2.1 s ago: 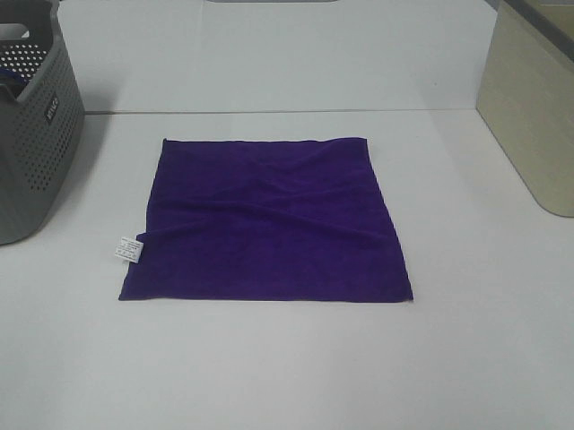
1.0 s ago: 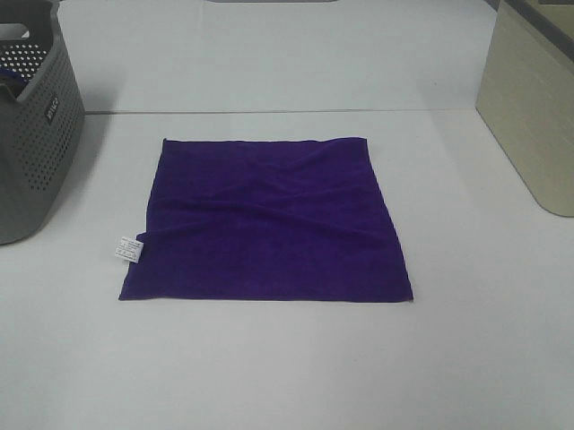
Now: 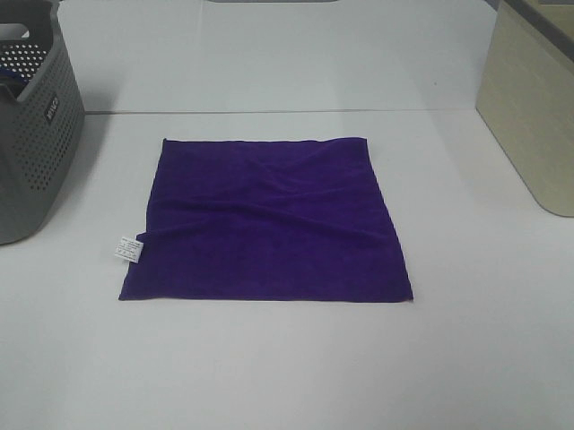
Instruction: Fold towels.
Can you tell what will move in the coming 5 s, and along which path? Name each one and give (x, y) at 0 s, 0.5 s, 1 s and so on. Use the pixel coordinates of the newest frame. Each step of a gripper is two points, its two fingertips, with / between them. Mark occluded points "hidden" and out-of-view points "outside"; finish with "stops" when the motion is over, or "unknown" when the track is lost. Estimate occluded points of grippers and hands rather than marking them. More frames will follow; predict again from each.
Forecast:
left gripper: outside outside outside outside outside outside (109, 235)/(40, 253) (126, 247)/(59, 266) (131, 246)/(65, 267) (136, 250)/(69, 272) (147, 251)/(81, 274)
right gripper: outside outside outside outside outside (460, 170)/(519, 200) (451, 179)/(504, 211) (448, 207)/(507, 237) (433, 234)/(494, 265) (410, 240)/(469, 270) (391, 242)/(449, 270)

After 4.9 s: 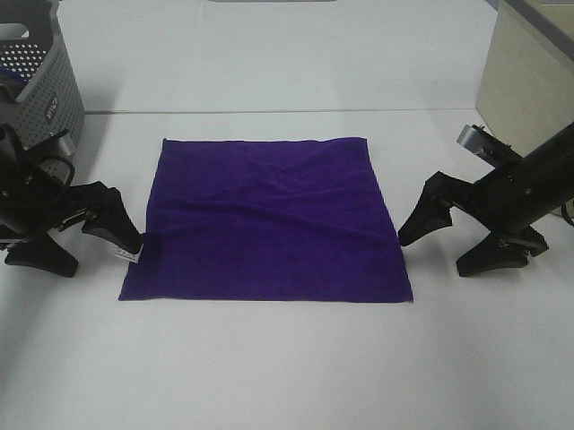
purple towel: (267, 222) (267, 222) (267, 221) (267, 216) (267, 210) (267, 176) (267, 171) stops
left gripper: (138, 251)/(73, 273) (169, 255)/(109, 276) (198, 267)/(163, 270) (204, 257)/(186, 255) (195, 233)/(187, 232) (197, 173)/(191, 173) (198, 163)/(192, 163) (199, 153)/(192, 153) (193, 146)/(173, 148) (182, 144)/(136, 147) (181, 151)/(127, 160)
right gripper: (402, 242)/(460, 272) (363, 247)/(417, 266) (333, 267)/(366, 271) (327, 256)/(346, 255) (338, 225)/(346, 225) (339, 166)/(346, 166) (342, 157)/(348, 157) (344, 148)/(350, 148) (347, 145)/(363, 145) (349, 147)/(383, 147) (352, 153)/(395, 154)

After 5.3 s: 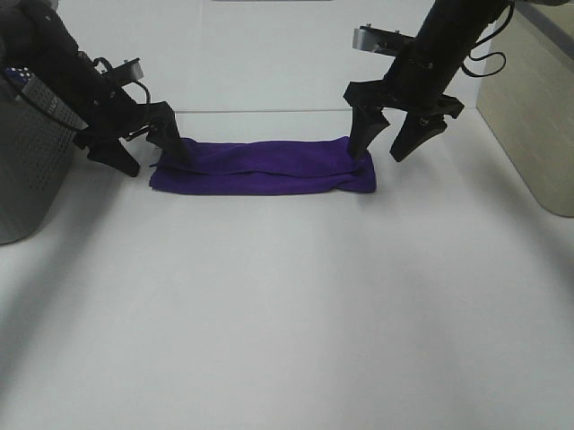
purple towel: (265, 168) (270, 168) (266, 167) (256, 162) (253, 154) (271, 165) stops
left gripper: (186, 160)/(135, 174) (210, 164)/(170, 169) (205, 163)/(183, 162) (198, 150)/(193, 150) (242, 128)/(237, 128) (311, 115)/(278, 125) (265, 82)/(218, 83) (222, 55)/(165, 47) outside outside outside
right gripper: (353, 158)/(396, 159) (354, 155)/(397, 158) (354, 152)/(399, 154) (355, 139)/(402, 141) (361, 107)/(408, 110) (361, 107)/(408, 110) (387, 69)/(439, 69) (410, 37)/(466, 34) outside outside outside

